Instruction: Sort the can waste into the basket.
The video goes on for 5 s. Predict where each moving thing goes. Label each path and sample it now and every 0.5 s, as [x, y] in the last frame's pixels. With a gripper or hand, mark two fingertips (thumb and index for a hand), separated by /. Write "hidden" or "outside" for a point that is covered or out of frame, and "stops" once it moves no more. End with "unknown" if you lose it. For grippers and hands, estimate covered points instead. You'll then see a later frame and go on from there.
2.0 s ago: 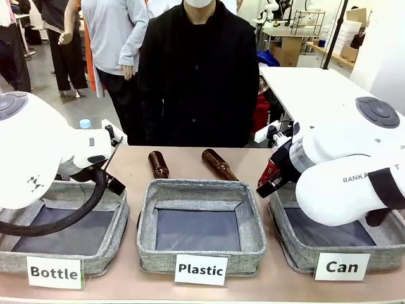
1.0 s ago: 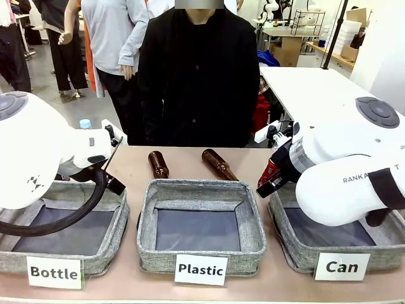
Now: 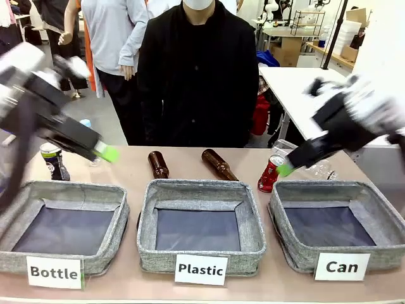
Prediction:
brown glass bottle: [159, 167] [159, 167] [159, 167] [159, 167] [159, 167] [159, 167] [143, 169] [116, 172] [95, 179] [93, 202] [92, 224]
hand on the left: outside outside outside outside [173, 122]/[172, 129] [170, 152]/[167, 159] [154, 164]/[147, 172] [129, 164]/[118, 172] [110, 165]/[96, 173] [115, 167]/[105, 175] [121, 168]/[115, 177]
robot's left gripper: [103, 150]/[92, 153] outside outside outside outside outside outside outside outside/[10, 139] outside outside
robot's right gripper: [309, 162]/[287, 165] outside outside outside outside stops

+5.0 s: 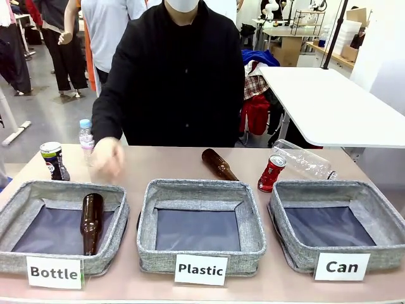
black soda can: [55, 163] [55, 163] [55, 163] [55, 163] [55, 163] [55, 163] [55, 163] [55, 163] [54, 163] [49, 159] [29, 145]
hand on the left: [121, 168]/[115, 177] outside outside outside outside outside outside outside outside [164, 141]/[160, 145] [148, 118]/[141, 122]
robot's left gripper: outside outside [13, 169]/[25, 149] [28, 161]/[34, 148] [34, 162]/[39, 150] [48, 165]/[54, 154] [51, 168]/[59, 157] [57, 168]/[66, 157] [64, 166]/[67, 162] [66, 165]/[67, 163] [30, 134]/[31, 134]

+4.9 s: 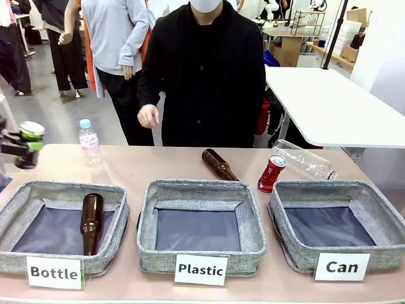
black soda can: [29, 145] hidden hidden [45, 130] [35, 129] hidden hidden hidden hidden hidden hidden
small water bottle with blue cap: [90, 143] [90, 143] [90, 143] [105, 137] [173, 154] [190, 187] [206, 220] [211, 227] [213, 228] [216, 228] [218, 229]
hand on the left: [158, 122]/[153, 127] [109, 101]/[97, 102] [89, 130]/[82, 132] [101, 118]/[94, 120] [173, 127]/[161, 132] [181, 141]/[171, 147] [189, 154]/[182, 162] outside outside outside outside
robot's left gripper: [45, 144]/[45, 144] outside outside [68, 140]/[68, 140] [64, 139]/[64, 139] outside outside [114, 138]/[115, 137] [292, 135]/[292, 135] [363, 192]/[363, 191] [371, 205]/[367, 187]

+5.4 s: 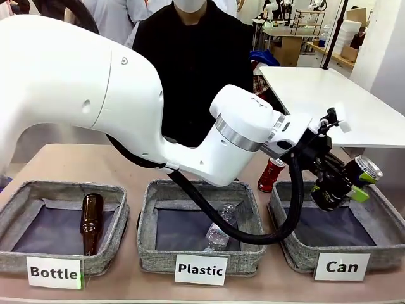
black soda can: [346, 183] [320, 228] [308, 224] stops
small water bottle with blue cap: [220, 230] [220, 230] [220, 230] [220, 230] [220, 230] [220, 230] [220, 230] [225, 233] stops
large clear plastic bottle: hidden hidden [304, 161] [305, 147] [307, 134] [243, 149] [181, 197] [189, 222] [194, 226] stops
hand on the right: outside outside outside outside [284, 127]/[314, 122] [237, 137]/[253, 139] [185, 183]/[196, 195] [186, 187]/[191, 203] [198, 147]/[204, 155] outside outside
robot's left gripper: [367, 200]/[363, 183] [363, 197]/[357, 174] [348, 192]/[337, 173] [248, 167]/[244, 162] [51, 102]/[69, 117] outside outside stops
robot's right gripper: outside outside outside outside [394, 174]/outside [374, 172]/[390, 135] [373, 173]/[389, 135] [373, 173]/[389, 136] [384, 170]/[393, 147] [331, 155]/[326, 165] [329, 153]/[322, 164]

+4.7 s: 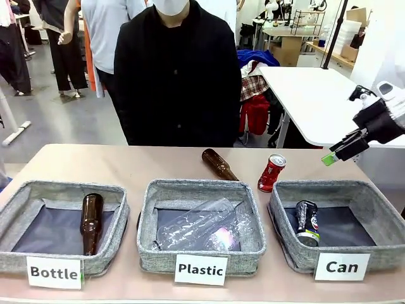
red soda can: [271, 174] [271, 174] [271, 174] [271, 174] [271, 174] [271, 174] [271, 174] [271, 173] [271, 171] [272, 168] [288, 149]
brown glass bottle: [220, 167] [220, 167] [220, 167] [221, 167] [221, 162] [209, 139] [137, 125] [56, 159] [55, 202] [62, 221] [63, 226]
hand on the left: outside outside [188, 135]/[185, 139] [230, 154]/[235, 156] [240, 169]/[248, 173] [227, 141]/[239, 144] [151, 120]/[143, 125] [53, 148]/[30, 148] [56, 206]/[28, 213] [67, 216]/[47, 229] [89, 150]/[80, 160]
robot's right gripper: [330, 152]/[322, 161] [329, 151]/[323, 162] [313, 150]/[320, 163] [297, 150]/[304, 165] [282, 157]/[290, 171] [273, 162]/[282, 176] [263, 165]/[272, 179] [261, 172]/[264, 175] [265, 173]/[265, 174] [264, 170]/[267, 174] [280, 149]/[284, 153]

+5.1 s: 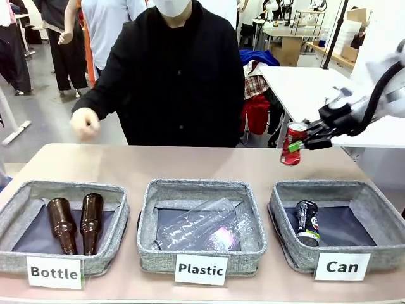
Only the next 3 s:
black soda can: [308, 224] [308, 224] [308, 224] [308, 224] [309, 224] [318, 227] [323, 228]
red soda can: [294, 144] [346, 174] [373, 210] [358, 185] [343, 230] [354, 236] [356, 236]
robot's left gripper: outside outside/[20, 168] [40, 157]/[53, 172] [34, 153]/[53, 168] stops
robot's right gripper: [288, 146]/[292, 150] [338, 181]/[345, 187] [362, 209]/[371, 218] [348, 180]/[359, 196] [347, 179]/[361, 200] [344, 178]/[357, 204] [321, 157]/[326, 158]

